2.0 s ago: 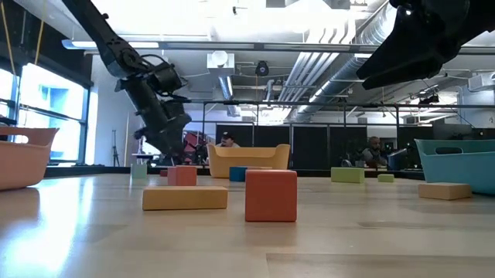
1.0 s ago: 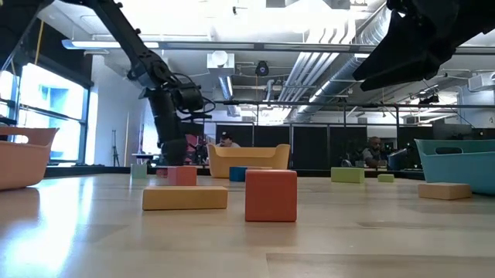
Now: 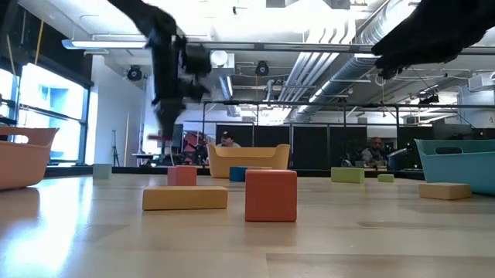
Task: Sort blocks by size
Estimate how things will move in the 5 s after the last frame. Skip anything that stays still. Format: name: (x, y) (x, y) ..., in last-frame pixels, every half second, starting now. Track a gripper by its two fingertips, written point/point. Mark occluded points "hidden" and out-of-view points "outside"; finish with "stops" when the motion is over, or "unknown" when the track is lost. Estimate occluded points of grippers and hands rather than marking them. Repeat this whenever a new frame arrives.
flat red block: (159, 138) (241, 130) hidden hidden hidden hidden hidden hidden hidden hidden hidden
robot's left gripper: (167, 138)/(168, 139) (248, 123)/(251, 122) (246, 142)/(256, 139) (253, 110)/(260, 107) (234, 123)/(245, 119) (243, 147)/(257, 141) (254, 164)/(271, 164) (246, 176)/(264, 177) (245, 180)/(258, 182) (240, 162)/(253, 163) (226, 172)/(247, 173)
robot's right gripper: (372, 54)/(375, 66) (386, 37)/(386, 51) (383, 40)/(385, 55) (377, 55)/(381, 70) (357, 91)/(366, 100) (346, 92)/(357, 103) (345, 90)/(355, 101) (348, 89)/(357, 100) (352, 86)/(360, 98) (353, 87)/(360, 99) (357, 84)/(364, 96)

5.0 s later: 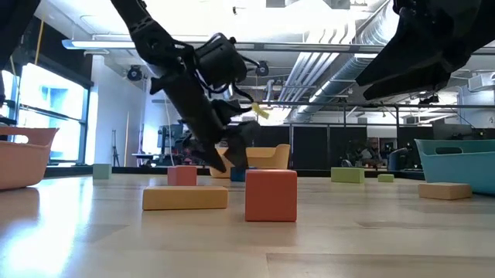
blue rectangular block: (244, 174) (241, 174) (252, 160) (272, 136) (303, 86) (338, 77) (403, 92) (490, 133) hidden hidden hidden
robot's left gripper: (226, 172)/(247, 173) (230, 176)/(248, 179) (237, 176)/(244, 178) (230, 147)/(234, 151) (287, 89)/(289, 88) (292, 85)/(295, 81) (270, 123)/(277, 120) (271, 121)/(278, 117) (271, 120)/(278, 116) (281, 107)/(289, 100) (286, 98)/(295, 91)
robot's right gripper: (357, 84)/(364, 96) (357, 84)/(364, 96) (357, 84)/(364, 96) (367, 101)/(365, 106) (339, 82)/(329, 90) (316, 74)/(314, 83) (408, 86)/(412, 92) outside (471, 128)/(493, 120) (385, 53)/(392, 69) (356, 103)/(359, 110)

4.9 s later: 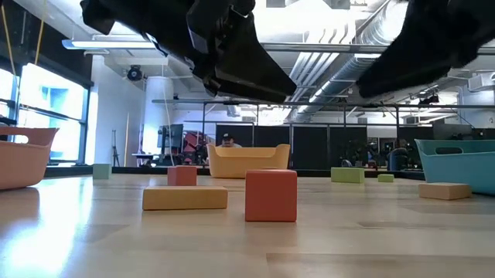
flat tan block: (445, 191) (445, 191) (445, 191) (446, 191) (448, 191) (362, 160) (254, 121) (265, 137) hidden hidden hidden
robot's left gripper: (286, 99)/(295, 91) (285, 93)/(294, 85) (281, 90)/(290, 81) (254, 103)/(259, 101) (212, 95)/(214, 97) (186, 95)/(189, 98) (182, 91)/(185, 92) (176, 87)/(177, 88) (178, 83)/(182, 84) (183, 78)/(189, 79) (225, 58)/(231, 51)
robot's right gripper: (357, 84)/(360, 93) (365, 129)/(347, 128) (438, 144)/(393, 140) (468, 189)/(415, 181) (466, 208)/(439, 203) (375, 185)/(354, 179) (249, 122)/(249, 117) (258, 134)/(263, 133) (249, 104)/(258, 109) (239, 83)/(248, 93) (282, 70)/(296, 77)

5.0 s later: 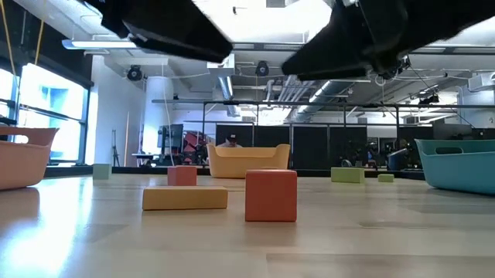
red cube: (271, 195) (271, 195) (271, 195) (271, 195) (271, 195) (272, 196) (261, 169) (200, 55) hidden hidden hidden
robot's left gripper: (225, 58)/(231, 51) (287, 53)/(292, 35) (281, 30)/(275, 8) (267, 15)/outside (284, 132)/(289, 115) (280, 193)/(286, 196) (287, 185)/(290, 186) (169, 55)/(161, 48) outside outside (92, 44)/(70, 6)
robot's right gripper: (282, 70)/(296, 77) (311, 144)/(325, 144) (305, 147)/(319, 146) (302, 145)/(317, 144) (301, 144)/(317, 145) (302, 143)/(318, 144) (302, 142)/(317, 144) stops

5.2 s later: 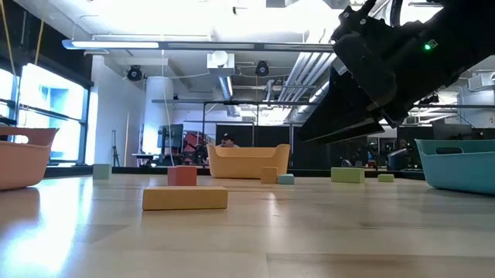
green rectangular block: (347, 175) (347, 175) (347, 175) (347, 175) (347, 175) (347, 175) (347, 175) (347, 172) (345, 156) (367, 139) (485, 113)
robot's left gripper: outside outside (310, 35)/(333, 4) (244, 59)/(260, 44) (194, 88)/(203, 71) (197, 102)/(214, 92) (213, 130)/(225, 119) (211, 125)/(221, 114) (209, 123)/(219, 112) (203, 126)/(213, 116) (201, 123)/(211, 113)
robot's right gripper: (301, 137)/(317, 141) (301, 138)/(317, 141) (302, 138)/(316, 140) (294, 99)/(301, 103) (246, 127)/(256, 132) (309, 105)/(324, 107) (349, 146)/(361, 140) (336, 157)/(348, 154) (345, 184)/(356, 181) (357, 141)/(360, 138) outside

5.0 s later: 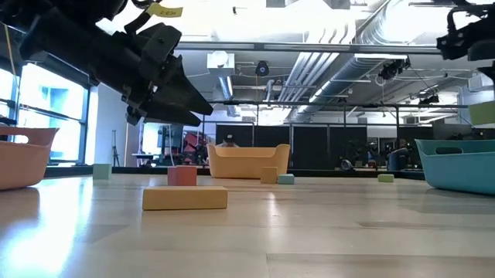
green rectangular block: (485, 113) (491, 151) stops
long yellow block: (185, 198) (185, 198) (185, 198) (185, 198) (181, 190) (164, 153) (147, 116) (144, 93) (200, 127) (236, 151) hidden
robot's left gripper: (201, 123)/(211, 113) (201, 123)/(211, 113) (202, 103)/(209, 91) (201, 105)/(197, 99) (216, 200)/(223, 206) (136, 202)/(125, 206) (24, 78)/(18, 79) (189, 106)/(194, 108) (239, 135)/(243, 134) (248, 154)/(254, 154) (242, 146)/(252, 142)
robot's right gripper: outside outside (386, 61)/(393, 71) (351, 77)/(353, 85) (352, 80)/(354, 86) (354, 81)/(355, 88) (353, 81)/(354, 87) (351, 81)/(352, 87) (336, 131)/(340, 123) (311, 141)/(314, 130) (294, 140)/(299, 131)

